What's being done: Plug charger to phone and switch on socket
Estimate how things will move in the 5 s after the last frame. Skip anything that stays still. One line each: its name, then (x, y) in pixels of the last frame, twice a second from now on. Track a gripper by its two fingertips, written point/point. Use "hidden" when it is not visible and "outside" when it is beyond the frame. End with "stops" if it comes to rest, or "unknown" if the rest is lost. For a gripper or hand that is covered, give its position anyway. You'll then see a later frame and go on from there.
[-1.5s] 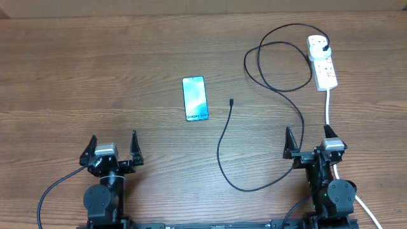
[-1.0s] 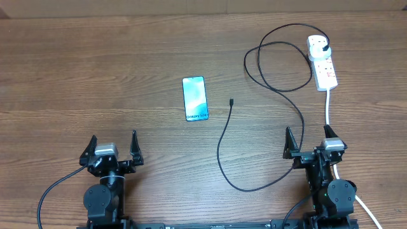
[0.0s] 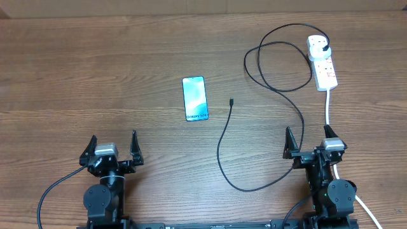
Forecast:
robot's left gripper: (97, 137)/(132, 133) (97, 137)/(132, 133) (97, 137)/(132, 133) (97, 137)/(132, 133) (97, 137)/(132, 133) (104, 130)/(140, 131) (104, 133)/(142, 137) (119, 127)/(153, 126) (148, 117)/(179, 108) (156, 111)/(189, 102) (172, 98)/(202, 91)

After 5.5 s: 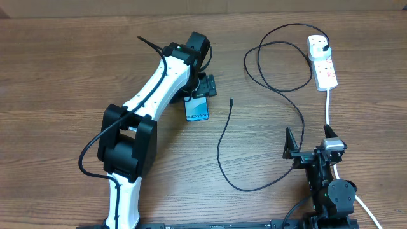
robot's left gripper: (180, 101)/(209, 95) (179, 92)/(207, 86) (183, 93)/(212, 88) (180, 94)/(208, 89) (179, 95)/(207, 89) (181, 94)/(208, 88) (181, 103)/(208, 98) stops

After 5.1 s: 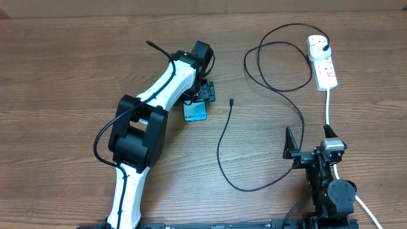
blue-screen smartphone: (193, 99) (193, 99) (194, 99) (194, 99) (195, 102) (209, 99) (210, 81) (202, 66) (202, 66) (204, 68) (206, 70)
robot's left gripper: (180, 103)/(207, 100) (181, 103)/(207, 100) (184, 102)/(204, 100) (185, 102)/(203, 100) (184, 108)/(202, 105) (201, 105)/(218, 97) (208, 87)/(215, 69) (202, 75)/(204, 53) stops
robot's right gripper: (289, 129)/(324, 126) (289, 129)/(324, 126) (289, 129)/(324, 126) (289, 129)/(324, 126) (289, 129)/(324, 126) (289, 129)/(324, 126) (289, 129)/(324, 126) (289, 129)/(324, 126) (269, 143)/(298, 123) (277, 140)/(302, 124) (239, 104)/(250, 101)

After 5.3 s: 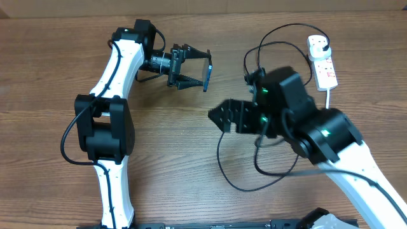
blue-screen smartphone: (207, 71) hidden hidden hidden hidden hidden hidden hidden hidden hidden (206, 39)
robot's left gripper: (206, 80)/(209, 59) (210, 86)/(216, 65) (210, 88)/(216, 69) (211, 89)/(218, 70) (212, 90)/(219, 70) (212, 90)/(219, 70) (212, 90)/(219, 70) (213, 89)/(220, 69) (197, 83)/(206, 56) (159, 54)/(179, 34) (174, 64)/(186, 29)
robot's right gripper: (213, 115)/(240, 116) (214, 84)/(236, 87) (208, 87)/(230, 90) (212, 87)/(228, 90) (213, 84)/(224, 86) (214, 82)/(223, 84) (218, 83)/(221, 84) (220, 85)/(220, 85) (236, 80)/(236, 80) (236, 53)/(236, 53) (220, 40)/(220, 40)

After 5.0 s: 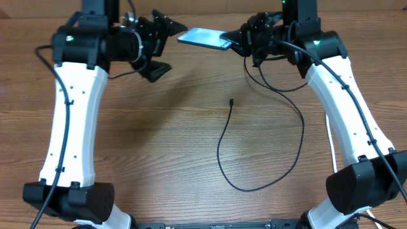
blue-screen smartphone: (206, 39) (191, 38) (188, 39) (184, 42) (184, 40) (183, 40) (157, 50) (156, 67) (167, 74) stops
robot's left gripper: (174, 64)/(186, 29) (186, 56)/(192, 22) (181, 51)/(183, 23) (178, 47)/(179, 26) (178, 43)/(178, 34) (177, 38)/(177, 38) (136, 46)/(136, 46) (157, 66)/(157, 66) (166, 73)/(166, 73) stops
robot's right gripper: (220, 40)/(220, 40) (204, 41)/(204, 41) (202, 42)/(202, 42) (192, 47)/(192, 47) (192, 45)/(192, 45) (182, 29)/(190, 65) (220, 50)/(238, 77) (226, 96)/(254, 108) (227, 107)/(243, 112) (224, 104)/(238, 106) (227, 107)/(237, 108)

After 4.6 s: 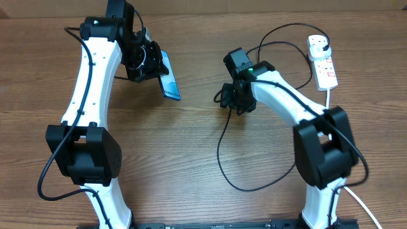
blue-screen smartphone: (167, 74) (167, 74) (167, 74) (169, 73) (187, 66) (192, 58) (192, 53) (192, 51) stops
black charger cable plug: hidden hidden hidden hidden (233, 97) (221, 99) (206, 99) (202, 95) (198, 93) (196, 90) (194, 84)
robot's left gripper: (166, 73)/(166, 73) (166, 73)/(166, 73) (166, 73)/(166, 73) (166, 73)/(167, 73) (188, 64)/(188, 64) (194, 55)/(194, 55) (193, 50)/(193, 50) (193, 48)/(193, 48) stops
robot's right gripper: (224, 105)/(238, 108) (228, 108)/(237, 109) (231, 107)/(235, 107) (232, 106)/(232, 106) (233, 101)/(233, 101) (222, 108)/(222, 108) (209, 107)/(209, 107) (207, 102)/(207, 102) (204, 100)/(204, 100) (199, 100)/(199, 100) (197, 95)/(197, 95)

